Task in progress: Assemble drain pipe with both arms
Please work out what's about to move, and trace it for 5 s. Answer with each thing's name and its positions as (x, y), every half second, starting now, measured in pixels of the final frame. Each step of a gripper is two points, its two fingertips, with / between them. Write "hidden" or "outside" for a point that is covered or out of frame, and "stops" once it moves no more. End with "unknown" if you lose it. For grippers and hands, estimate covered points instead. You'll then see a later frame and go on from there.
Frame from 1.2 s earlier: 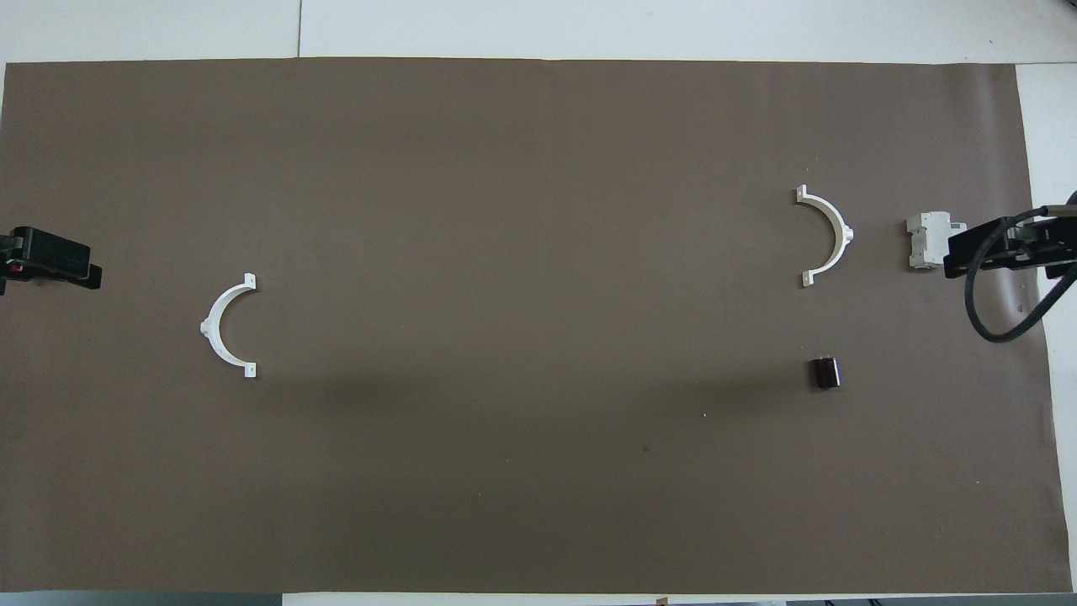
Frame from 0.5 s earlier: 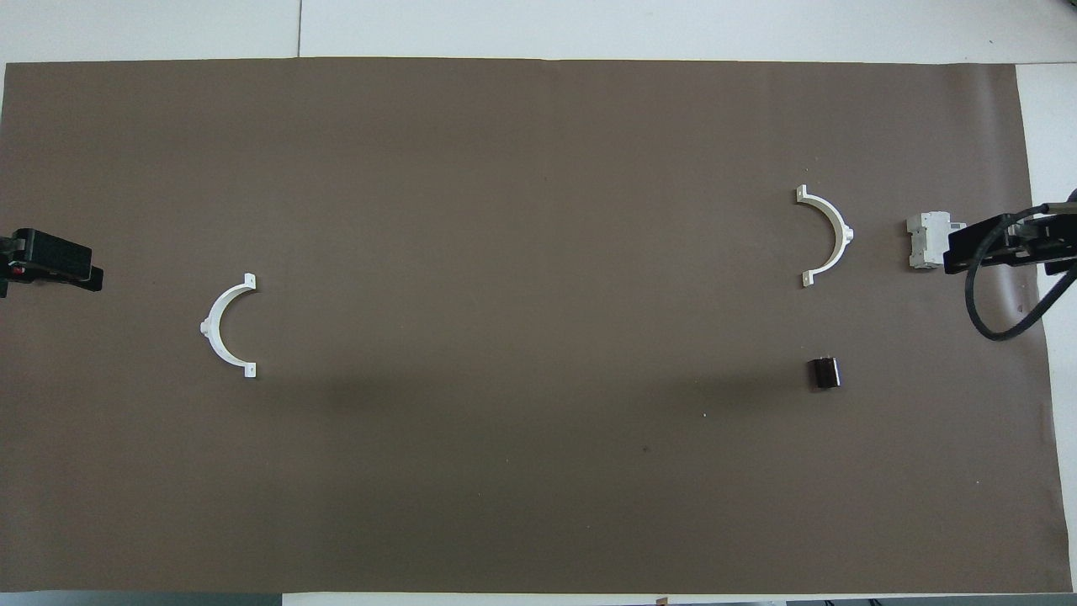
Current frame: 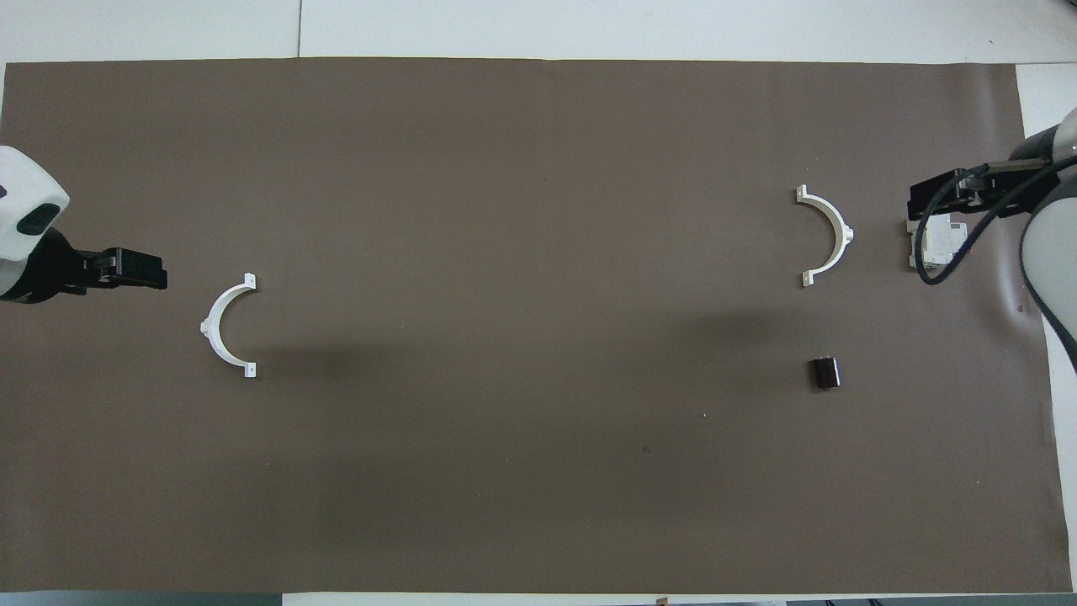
white half-ring pipe clamp: (229, 325) (229, 325) (229, 325) (229, 325) (228, 324) (231, 312) (252, 283) (273, 254) (364, 239) (477, 231) (513, 238)
white half-ring pipe clamp: (825, 236) (825, 236) (825, 236) (824, 237) (790, 233) (678, 218) (644, 238) (611, 258) (601, 264) stops
robot's left gripper: (155, 277)/(78, 283) (222, 294)/(159, 297) (235, 312)/(178, 312) (230, 319)/(178, 319) (218, 322)/(197, 322) (202, 312)/(189, 312) (161, 282)/(147, 282) (223, 254)/(208, 253) (353, 229)/(338, 229) (468, 231)/(454, 231) (496, 239)/(483, 240)
robot's right gripper: (998, 208)/(914, 211) (895, 204)/(834, 211) (869, 226)/(829, 232) (855, 233)/(826, 238) (836, 231)/(824, 233) (644, 235)/(630, 236) (625, 254)/(612, 254) (624, 262)/(611, 263) (687, 217)/(629, 220) (915, 217)/(831, 220) (996, 262)/(904, 262)

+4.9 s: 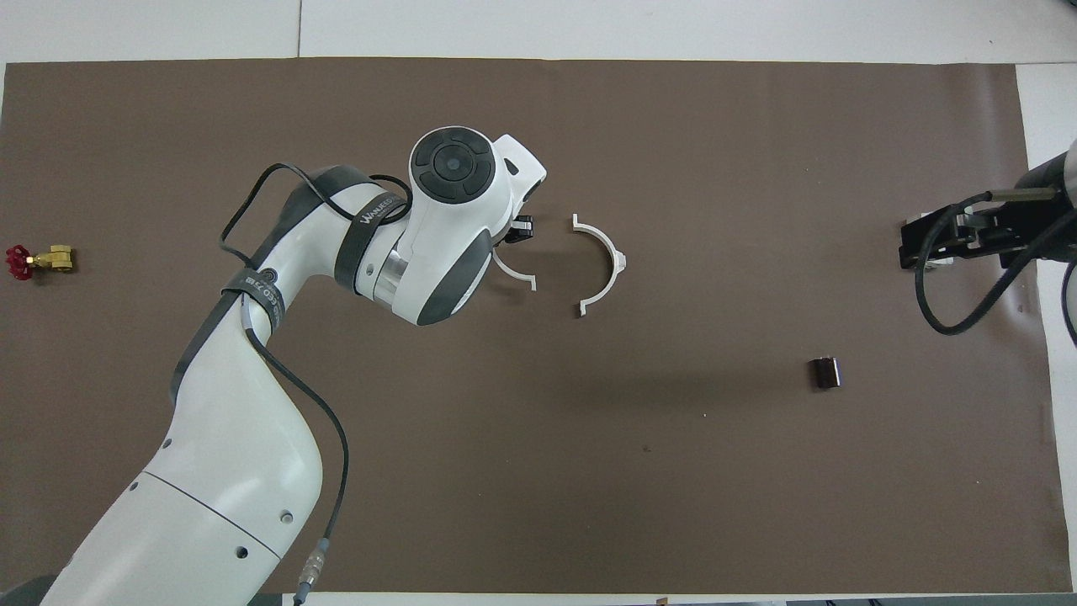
white half-ring pipe clamp: (508, 236) (536, 251) (550, 260) stops
robot's left gripper: (493, 238)/(480, 238) (523, 251)/(511, 251) (536, 262)/(524, 261) (538, 263)/(526, 263) (544, 256)/(524, 256) (554, 247)/(495, 246) (463, 242)/(398, 250) (295, 243)/(223, 255) (149, 253)/(66, 262) (71, 246)/outside (75, 259)/outside
robot's right gripper: (999, 258)/(906, 259) (989, 263)/(899, 263) (996, 272)/(906, 274) (1000, 265)/(910, 268) (1007, 259)/(918, 261) (1007, 255)/(918, 258) (1017, 250)/(926, 252) stops

